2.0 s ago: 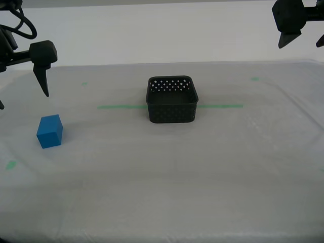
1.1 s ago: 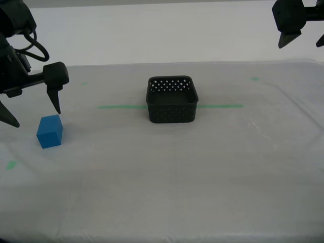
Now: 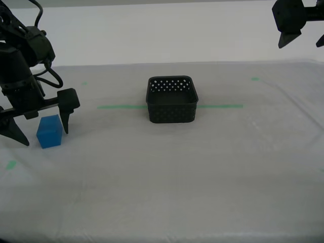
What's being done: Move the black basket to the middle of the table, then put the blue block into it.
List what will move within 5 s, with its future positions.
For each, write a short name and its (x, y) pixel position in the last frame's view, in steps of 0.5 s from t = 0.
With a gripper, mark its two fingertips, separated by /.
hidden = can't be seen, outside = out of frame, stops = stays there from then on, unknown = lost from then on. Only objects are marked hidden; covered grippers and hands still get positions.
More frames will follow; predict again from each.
blue block: (50, 132) (50, 132) (50, 132) (49, 132) (48, 132) (47, 133) (46, 136) (50, 131) (60, 107) (71, 83) (81, 64)
left gripper: (28, 145)/(67, 134) (29, 144)/(68, 132) (30, 143)/(68, 131) (32, 141)/(66, 132) (34, 139)/(60, 133) (35, 138)/(58, 134) (32, 140)/(57, 137) (36, 135)/(61, 132) (47, 110)/(71, 108) (58, 86)/(81, 85) (68, 66)/(92, 66)

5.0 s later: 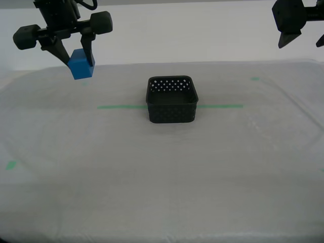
blue block: (81, 64) (95, 51) (109, 59) (131, 65) (156, 71) (170, 76) (168, 79) (170, 98) stops
left gripper: (68, 66)/(92, 66) (83, 54)/(106, 53) (98, 61)/(120, 61) (121, 68)/(141, 68) (148, 74)/(165, 73) (162, 79)/(179, 78) (160, 83)/(177, 80) (157, 83)/(180, 81) (155, 83)/(184, 81) (155, 83)/(186, 81) (156, 82)/(187, 79)

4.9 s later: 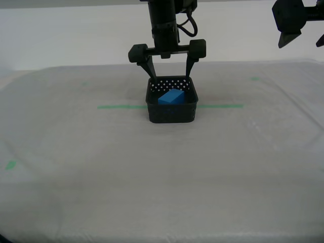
left gripper: (156, 84)/(187, 82) (154, 75)/(186, 74) (149, 71)/(181, 71) (146, 71)/(177, 72) (133, 65)/(165, 66) (102, 66)/(135, 64) (76, 68)/(110, 65) (66, 67)/(101, 66) (61, 67)/(97, 67) stops

